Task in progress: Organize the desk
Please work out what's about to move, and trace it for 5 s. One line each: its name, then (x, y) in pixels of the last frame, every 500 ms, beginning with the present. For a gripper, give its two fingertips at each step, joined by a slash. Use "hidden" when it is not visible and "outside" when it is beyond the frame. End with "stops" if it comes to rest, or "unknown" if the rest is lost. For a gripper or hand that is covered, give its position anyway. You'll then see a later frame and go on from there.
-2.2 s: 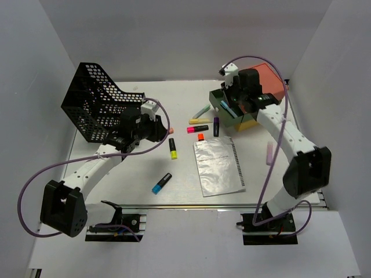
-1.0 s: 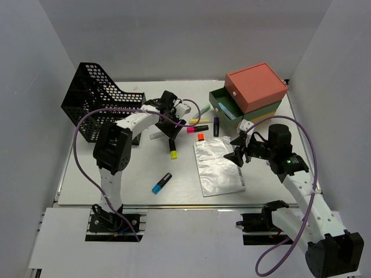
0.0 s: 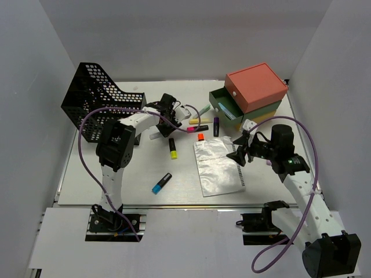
pastel orange highlighter: (162, 134) (172, 121) (197, 100) (217, 95) (225, 97) (229, 105) (234, 105) stops
pastel purple highlighter: (270, 153) (270, 153) (270, 153) (270, 153) (270, 153) (270, 153) (270, 153) (270, 153) (270, 153) (270, 153) (246, 137)
robot's left gripper: (164, 130)/(167, 136) (166, 124)/(169, 126) (200, 93)/(202, 93) (216, 93)/(218, 91) (222, 93)/(224, 90) (222, 91)/(225, 86) (183, 114)/(190, 115) (159, 121)/(175, 129) (155, 119)/(171, 127) stops
robot's right gripper: (226, 154)/(232, 142) (232, 146)/(234, 143) (248, 134)/(248, 134) (256, 132)/(256, 132) (259, 132)/(259, 132) (261, 132)/(261, 132) (258, 139)/(271, 134) (267, 151)/(277, 149) (265, 158)/(276, 156) (269, 153)/(271, 152) (245, 148)/(247, 145)

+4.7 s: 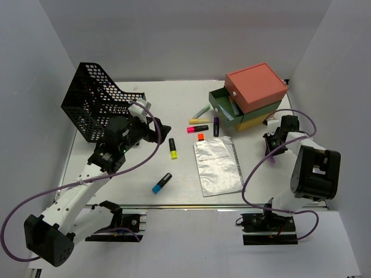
pastel purple highlighter: (270, 153) (234, 129) (228, 105) (225, 103) stops
pastel green highlighter: (201, 112) (201, 112) (201, 112) (201, 112) (201, 112) (201, 112) (201, 112) (201, 112) (201, 111) (197, 103) (204, 94)
robot's left gripper: (154, 119)/(170, 127) (154, 120)/(171, 128) (158, 127)/(173, 135) (167, 127)/(180, 135) (191, 105)/(194, 106) (197, 109)/(206, 113) (197, 109)/(206, 114) (194, 109)/(202, 114) (196, 112)/(199, 114) (184, 111)/(187, 111) (204, 96)/(206, 95)
robot's right gripper: (268, 154)/(269, 153) (234, 133)/(236, 130) (227, 102)/(230, 100) (226, 104)/(230, 101) (227, 149)/(227, 149) (236, 145)/(236, 144) (237, 144)/(238, 143) (238, 144)/(239, 143) (239, 144)/(240, 143) (241, 142)/(241, 142) (248, 135)/(248, 135)

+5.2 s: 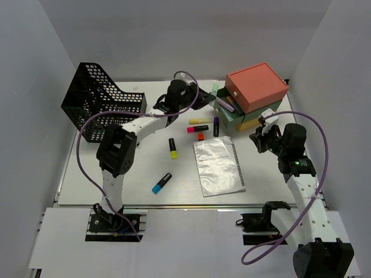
pastel green highlighter: (213, 95) (223, 96) (223, 99) (224, 108) stops
pastel yellow highlighter: (199, 121) (199, 121) (199, 121) (199, 121) (199, 121) (199, 121) (199, 121) (199, 121) (199, 121) (201, 115) (205, 93)
robot's left gripper: (213, 99)/(215, 98) (223, 96)/(225, 92) (222, 100)/(226, 94) (224, 100)/(229, 95) (204, 99)/(205, 100) (196, 118)/(198, 124) (197, 114)/(199, 122) (198, 116)/(200, 125) (197, 118)/(198, 125) (188, 121)/(190, 123) (201, 96)/(204, 96)
robot's right gripper: (250, 135)/(250, 135) (253, 135)/(253, 135) (255, 134)/(255, 134) (255, 134)/(255, 134) (245, 143)/(250, 137) (243, 147)/(245, 144) (243, 148)/(246, 144) (243, 148)/(246, 144) (244, 147)/(246, 144) (245, 146)/(246, 144) (249, 140)/(249, 140)

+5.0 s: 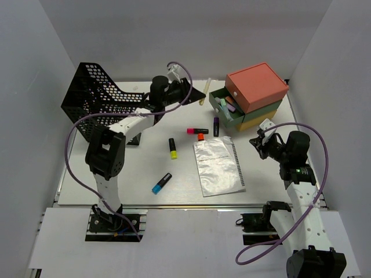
pastel yellow highlighter: (205, 92) (218, 89) (222, 93) (225, 96) (228, 100) (233, 101) (233, 101) (233, 101) (236, 101) hidden hidden
green drawer: (232, 107) (232, 107) (232, 107) (232, 107) (232, 107) (232, 107) (232, 107) (232, 107) (236, 105) (245, 103) (246, 102)
robot's left gripper: (203, 97)/(205, 96) (217, 94)/(218, 91) (222, 96)/(223, 93) (225, 104)/(227, 98) (228, 103)/(230, 99) (197, 107)/(197, 107) (154, 121)/(168, 126) (144, 117)/(160, 122) (144, 117)/(161, 122) (147, 118)/(163, 123) (149, 119)/(166, 125)
robot's right gripper: (250, 140)/(250, 140) (252, 139)/(252, 139) (253, 138)/(253, 138) (253, 138)/(253, 138) (253, 138)/(253, 138) (238, 149)/(238, 149) (210, 134)/(210, 134) (215, 118)/(215, 118) (225, 112)/(225, 112) (237, 107)/(237, 107) (238, 110)/(238, 110)

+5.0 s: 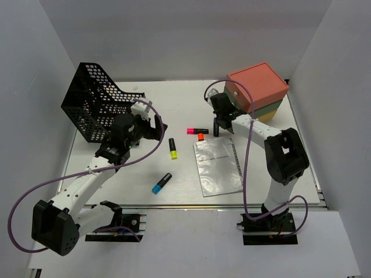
white booklet in plastic sleeve: (219, 166) (219, 166) (219, 166) (219, 166) (218, 166) (217, 164) (216, 159) (217, 165) (218, 161) (203, 132) (169, 107)
robot's left gripper: (149, 120)/(167, 125) (176, 137)/(186, 141) (185, 158)/(198, 159) (187, 165)/(202, 166) (190, 164)/(204, 164) (189, 163)/(204, 164) (190, 157)/(204, 158) (201, 155)/(211, 158) (212, 159)/(212, 159) (195, 127)/(195, 127) (161, 105)/(161, 105)
robot's right gripper: (237, 112)/(237, 112) (224, 136)/(236, 122) (230, 160)/(243, 152) (227, 160)/(239, 154) (229, 161)/(235, 159) (231, 154)/(231, 154) (230, 154)/(230, 154) (229, 161)/(229, 161) (229, 163)/(229, 163) (232, 154)/(241, 141) (242, 142)/(242, 142)

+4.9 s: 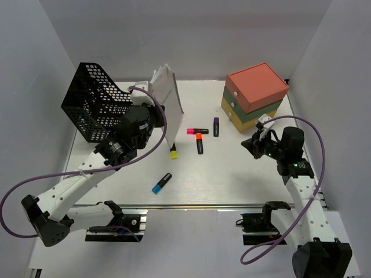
white booklet in plastic sleeve: (167, 105) (185, 122) (207, 142) (215, 144) (216, 133) (210, 117) (173, 105) (140, 96) (117, 104) (110, 105) (105, 105)
robot's left gripper: (162, 106)/(162, 106) (181, 124)/(181, 124) (200, 142)/(200, 142) (207, 142)/(207, 143) (196, 130)/(200, 135) (171, 124)/(187, 137) (138, 140)/(156, 147) (131, 141)/(149, 148) (133, 144)/(151, 151) (128, 148)/(146, 156) (128, 149)/(147, 157)
robot's right gripper: (242, 142)/(242, 142) (228, 155)/(235, 138) (226, 146)/(229, 128) (222, 142)/(222, 141) (222, 130)/(222, 129) (220, 113)/(220, 113) (174, 103)/(174, 102) (145, 95)/(145, 94) (124, 102)/(124, 102) (119, 100)/(119, 100) (111, 111)/(112, 110)

